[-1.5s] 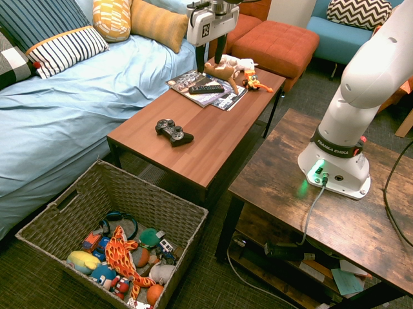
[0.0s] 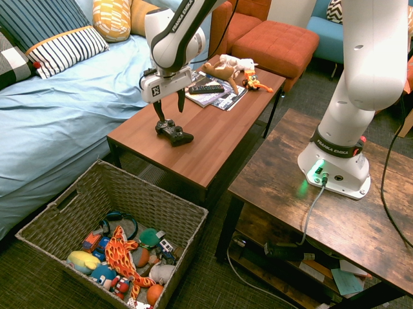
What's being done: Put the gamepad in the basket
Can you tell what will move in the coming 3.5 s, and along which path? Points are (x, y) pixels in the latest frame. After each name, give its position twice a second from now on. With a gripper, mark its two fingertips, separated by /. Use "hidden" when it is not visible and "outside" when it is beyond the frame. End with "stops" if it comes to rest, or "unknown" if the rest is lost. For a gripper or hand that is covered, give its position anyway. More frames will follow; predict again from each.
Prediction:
black gamepad: (174, 133) (174, 133) (174, 133) (174, 133) (173, 133) (162, 132) (149, 143) (136, 173)
robot gripper: (163, 122)/(181, 112) (161, 128)/(180, 119) (163, 133)/(182, 124) (162, 135)/(180, 127) (162, 135)/(177, 128) (154, 137)/(167, 128) (141, 151)/(153, 139) (127, 181)/(139, 168)

